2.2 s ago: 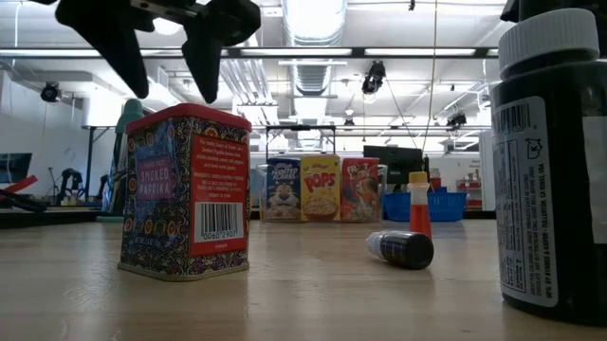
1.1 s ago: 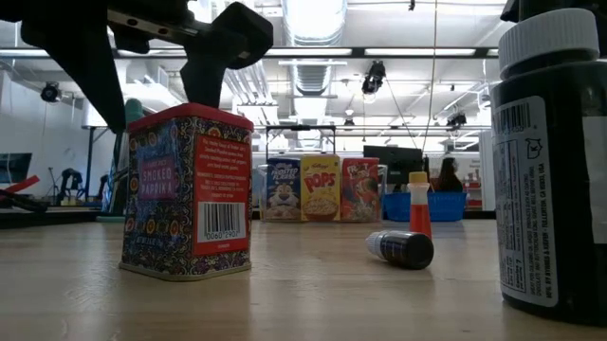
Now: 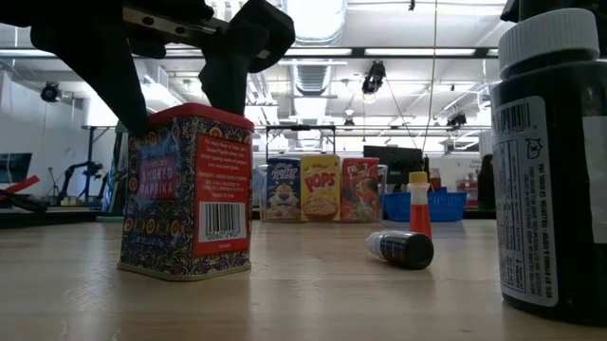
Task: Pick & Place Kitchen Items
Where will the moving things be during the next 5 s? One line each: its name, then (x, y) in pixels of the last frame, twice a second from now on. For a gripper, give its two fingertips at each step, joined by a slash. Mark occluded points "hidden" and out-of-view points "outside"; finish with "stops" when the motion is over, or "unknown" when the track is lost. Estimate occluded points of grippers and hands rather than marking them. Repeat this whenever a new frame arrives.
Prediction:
smoked paprika tin: (187, 191) (188, 191) (190, 191) (196, 188) (209, 181) (226, 163) (236, 139) (231, 144) (228, 164) (229, 180) (230, 193)
robot's left gripper: (226, 140)/(138, 138) (221, 170)/(134, 174) (218, 165)/(147, 168) (216, 165)/(147, 167) (217, 160)/(169, 164) (239, 145)/(223, 148) (233, 121)/(240, 120) (219, 132)/(234, 130) (222, 150)/(238, 150) (215, 165)/(229, 169) (220, 177)/(231, 184)

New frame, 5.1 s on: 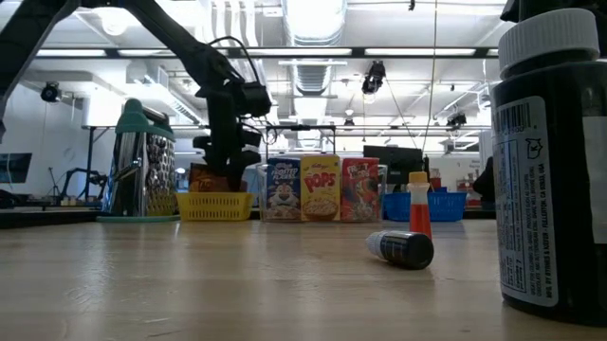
robot's left gripper: (222, 179)/(232, 185) (228, 179)/(238, 186) (224, 180)/(239, 187) (222, 163)/(236, 168) (204, 165)/(210, 168) (212, 177)/(212, 177) (221, 180)/(222, 180) (209, 173)/(209, 173) (206, 176)/(206, 176) (211, 134)/(211, 135) (221, 75)/(221, 75)

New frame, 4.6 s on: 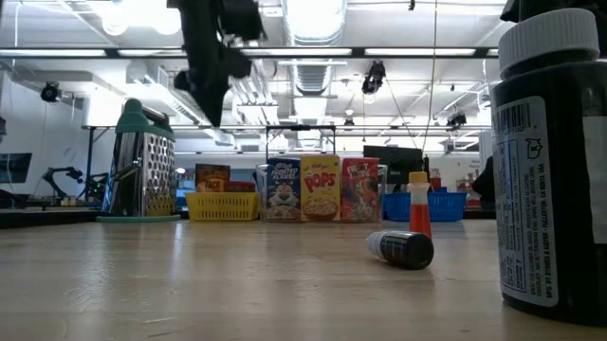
robot's left gripper: (216, 122)/(217, 122) (208, 66)/(208, 66) (117, 18)/(118, 17) (83, 28)/(84, 27) (69, 23)/(94, 8) (70, 6)/outside outside outside outside outside outside

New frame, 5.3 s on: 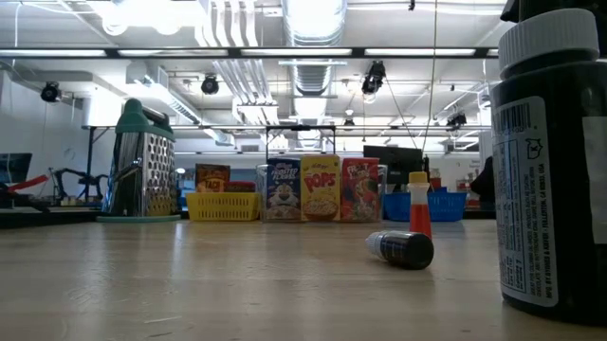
spice jar with purple label: hidden hidden hidden hidden hidden (151, 14) (188, 2) (209, 11) (258, 11) (307, 11) (327, 10)
robot's left gripper: outside outside outside outside (1, 146)/(20, 130) (170, 11)/outside (197, 12)/(212, 11) (212, 26)/(229, 31) (304, 54)/(316, 51) (338, 30)/(341, 17) (338, 25)/(342, 13)
robot's right gripper: (497, 119)/(497, 119) (497, 119)/(497, 119) (497, 119)/(497, 119) (497, 119)/(497, 119) (497, 119)/(497, 119) (490, 113)/(490, 113) (425, 15)/(425, 15) (392, 24)/(390, 28) (394, 34)/(394, 37) (378, 3)/(375, 20) (345, 1)/(342, 28)

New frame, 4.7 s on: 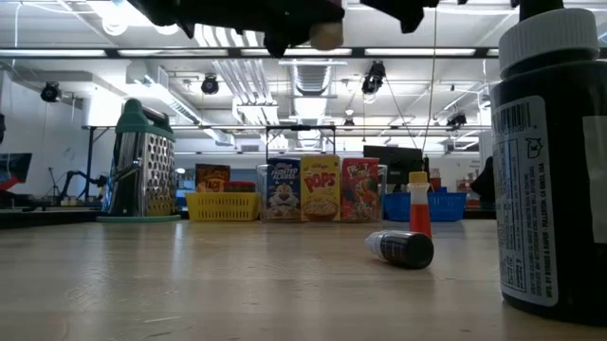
spice jar with purple label: (326, 11) (327, 9) (328, 6) (328, 5) (329, 4) (330, 4) (342, 14) (336, 29) (332, 25) stops
robot's left gripper: (338, 27)/(342, 14) (339, 24)/(342, 13) (340, 15)/(344, 5) (337, 23)/(343, 12) (337, 16)/(343, 4) (336, 26)/(344, 10) (309, 35)/(315, 16) (293, 23)/outside (305, 30)/outside (325, 18)/outside (332, 21)/outside
robot's right gripper: outside/(358, 20) outside/(334, 24) outside/(321, 23) (297, 2)/(300, 22) (310, 3)/(311, 17) (312, 2)/(313, 15) (326, 23)/(326, 35) (318, 44)/(317, 55) (314, 34)/(313, 45) (313, 28)/(312, 40) (312, 29)/(312, 41)

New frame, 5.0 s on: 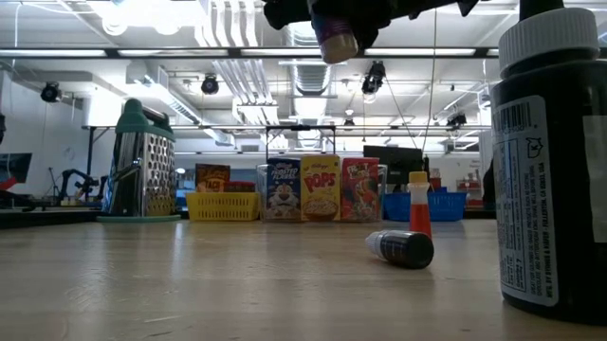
spice jar with purple label: (331, 24) (332, 24) (336, 19) (294, 59) (253, 100) (220, 138) (209, 150) (211, 166) (214, 181) (217, 194) (218, 198)
robot's left gripper: (332, 21)/outside (335, 15)/outside (336, 12)/outside (290, 45)/(299, 40) (250, 85)/(263, 86) (213, 115)/(227, 117) (204, 125)/(220, 127) (204, 142)/(220, 144) (205, 160)/(222, 163) (209, 176)/(226, 179) (209, 171)/(229, 177)
robot's right gripper: (312, 29)/(312, 41) (313, 30)/(313, 42) (325, 21)/(326, 39) (420, 34)/(421, 48) (486, 53)/(485, 55) (499, 52)/(498, 53) (510, 67)/(508, 70) (511, 67)/(507, 70) (512, 67)/(506, 71) (512, 80)/(505, 84) (513, 80)/(504, 84)

